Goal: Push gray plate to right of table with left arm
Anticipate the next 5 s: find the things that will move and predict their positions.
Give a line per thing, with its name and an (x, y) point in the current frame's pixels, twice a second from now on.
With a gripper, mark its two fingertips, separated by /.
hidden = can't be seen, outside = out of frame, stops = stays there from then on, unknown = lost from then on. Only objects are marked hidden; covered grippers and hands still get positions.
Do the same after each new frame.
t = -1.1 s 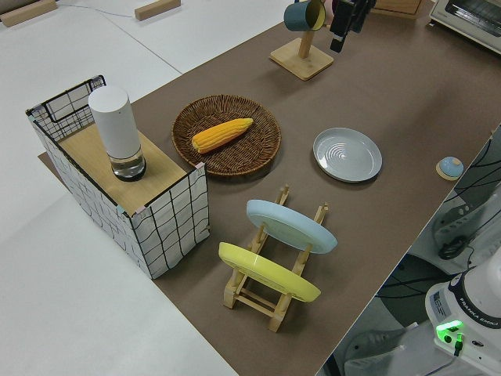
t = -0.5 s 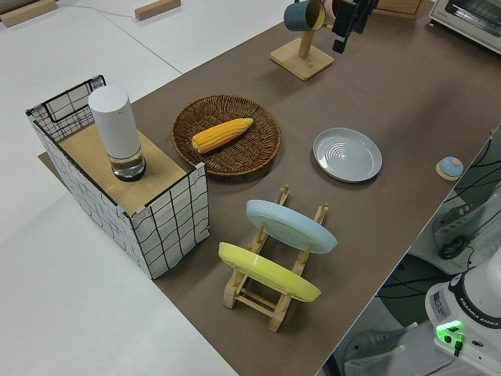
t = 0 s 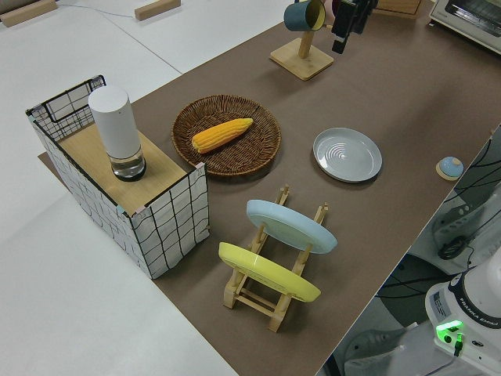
gray plate: (348, 154) (348, 154) (348, 154) (348, 154) (348, 154) (348, 154) (348, 154) (347, 153) (346, 150) (347, 147) (366, 127)
black robot gripper: (337, 52)/(357, 33) (333, 55)/(353, 35) (327, 79)/(346, 57) (321, 108)/(338, 85) (316, 136)/(331, 112) (317, 155)/(331, 131) (317, 175)/(330, 151) (321, 178)/(331, 159) (326, 174)/(333, 162) (333, 169)/(336, 164) (353, 148)/(357, 143)

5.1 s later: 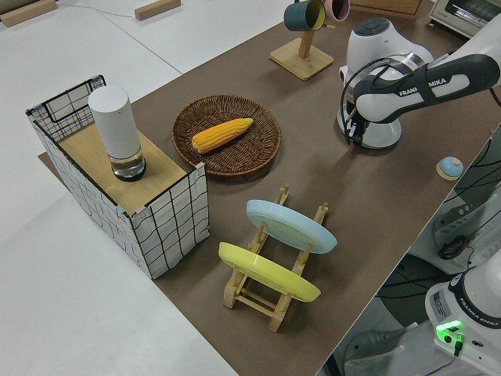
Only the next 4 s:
gray plate: (369, 125) (388, 107) (403, 94) (411, 87) stops
black robot gripper: (356, 145)/(359, 140) (378, 126)/(380, 122) (393, 113)/(398, 106) (399, 108)/(408, 94) (387, 100)/(398, 85) (376, 93)/(388, 77) (343, 94)/(360, 73) (323, 86)/(345, 62) (336, 56)/(360, 33)

